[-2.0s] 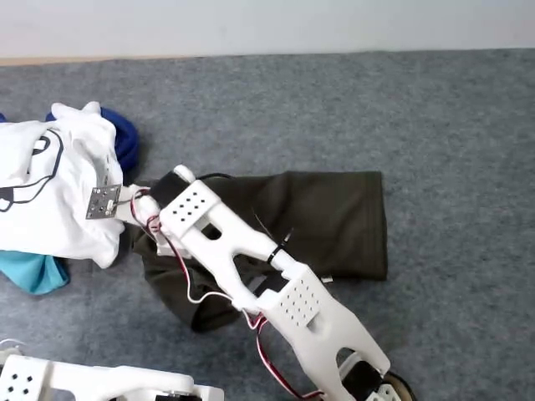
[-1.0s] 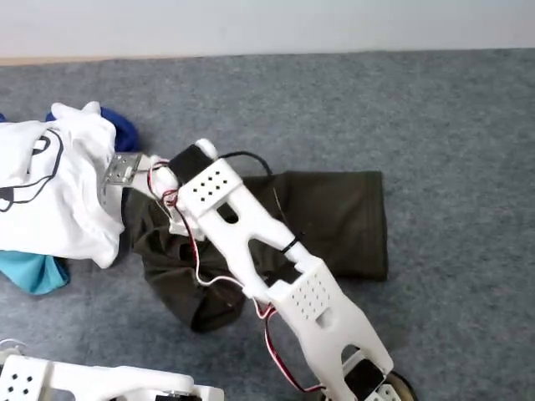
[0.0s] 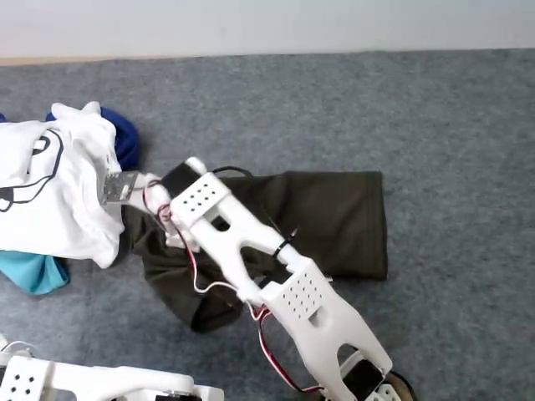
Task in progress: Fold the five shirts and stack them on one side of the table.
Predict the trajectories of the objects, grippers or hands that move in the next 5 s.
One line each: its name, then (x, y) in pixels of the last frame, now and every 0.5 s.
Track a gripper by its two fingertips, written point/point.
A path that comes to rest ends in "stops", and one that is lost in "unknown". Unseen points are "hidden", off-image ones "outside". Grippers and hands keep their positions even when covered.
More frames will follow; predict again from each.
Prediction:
right gripper: (173, 235)/(178, 226) (174, 217)/(179, 209) (175, 199)/(181, 192) (173, 203)/(179, 195) (223, 222)/(230, 216) (277, 215)/(285, 211) (326, 221)/(335, 218) (349, 237)/(358, 235) (359, 246)/(368, 246) (368, 253)/(375, 254) (390, 252)/(398, 254)

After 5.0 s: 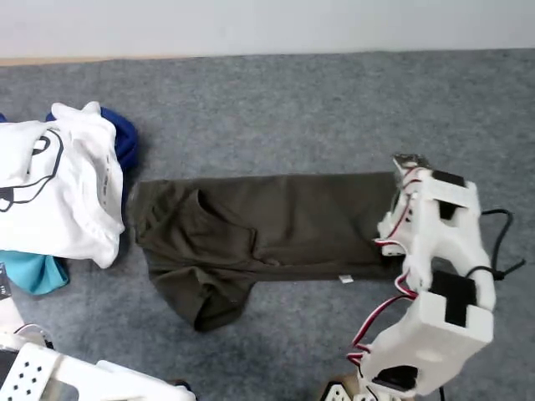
dark olive shirt: (263, 236) (278, 238) stops
right gripper: (390, 252)/(398, 254) (410, 253)/(418, 255) (374, 231)/(382, 230) (318, 232)/(325, 228) (233, 270)/(237, 261) (197, 291)/(198, 282) (186, 301)/(187, 292) (182, 286)/(184, 277) (179, 264)/(181, 255) (176, 242)/(179, 234) (163, 283)/(166, 274)

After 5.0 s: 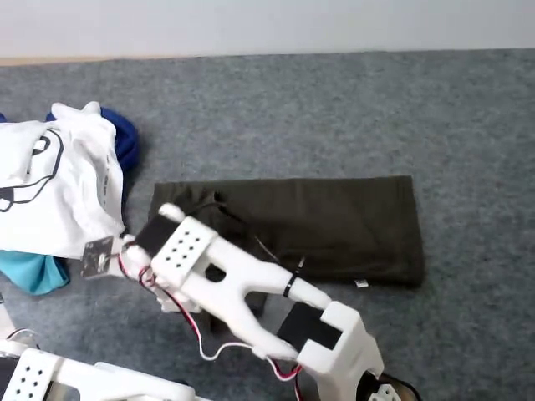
dark olive shirt: (278, 238) (278, 238) (278, 238) (279, 236) (285, 231) stops
right gripper: (163, 283)/(166, 274) (176, 307)/(184, 292) (173, 303)/(176, 297) (172, 279)/(176, 273) (169, 244)/(172, 238) (173, 206)/(176, 200) (181, 194)/(186, 184) (189, 182)/(197, 168) (201, 193)/(208, 182) (213, 204)/(218, 195) (216, 203)/(222, 194)

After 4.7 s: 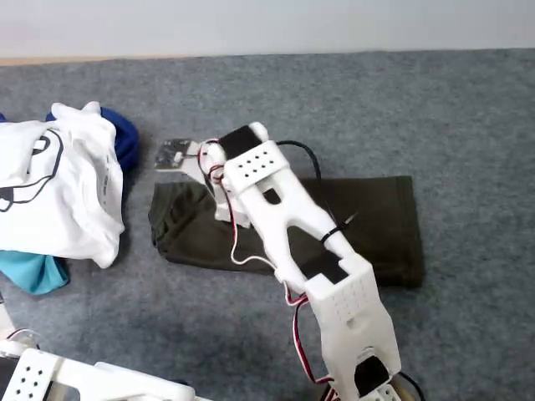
dark olive shirt: (288, 228) (288, 228) (288, 228) (288, 228) (288, 228) (288, 228) (288, 228) (292, 227) (322, 229) (358, 233) (326, 228)
right gripper: (217, 209)/(222, 200) (216, 198)/(222, 190) (214, 188)/(221, 180) (271, 195)/(289, 191) (333, 209)/(365, 209) (381, 222)/(424, 226) (374, 234)/(412, 238) (393, 227)/(406, 229) (418, 224)/(425, 226) (444, 223)/(451, 225) (352, 208)/(358, 206)

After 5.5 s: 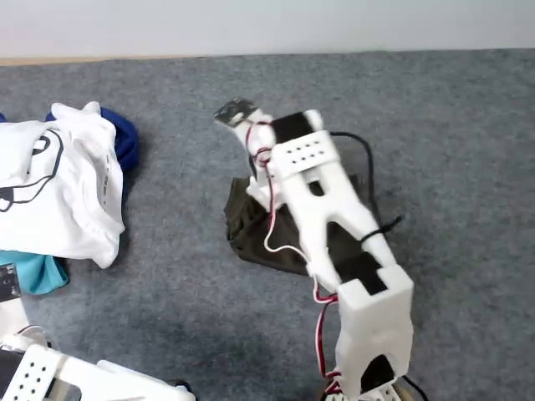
right gripper: (260, 193)/(266, 188) (229, 208)/(237, 199) (213, 205)/(224, 193) (253, 203)/(261, 196) (258, 240)/(265, 235) (226, 242)/(232, 236) (230, 224)/(237, 217) (219, 237)/(226, 230) (257, 225)/(265, 219) (315, 256)/(324, 252) (330, 248)/(344, 244)
left gripper: (23, 339)/(33, 338) (27, 341)/(37, 339) (33, 343)/(43, 341) (33, 343)/(43, 341) (36, 341)/(45, 339) (39, 338)/(48, 336) stops

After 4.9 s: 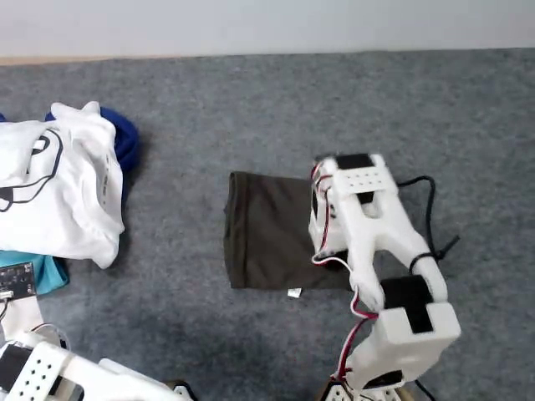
dark olive shirt: (297, 232) (297, 232) (296, 232) (298, 232) (304, 231) (337, 211) (345, 205) (351, 200) stops
right gripper: (330, 262)/(340, 259) (329, 232)/(362, 227) (325, 254)/(371, 248) (322, 257)/(357, 251) (331, 248)/(345, 249) (385, 202)/(394, 200) (391, 188)/(404, 185) (391, 176)/(412, 176) (366, 177)/(408, 189) (352, 207)/(392, 221) (348, 213)/(382, 228)

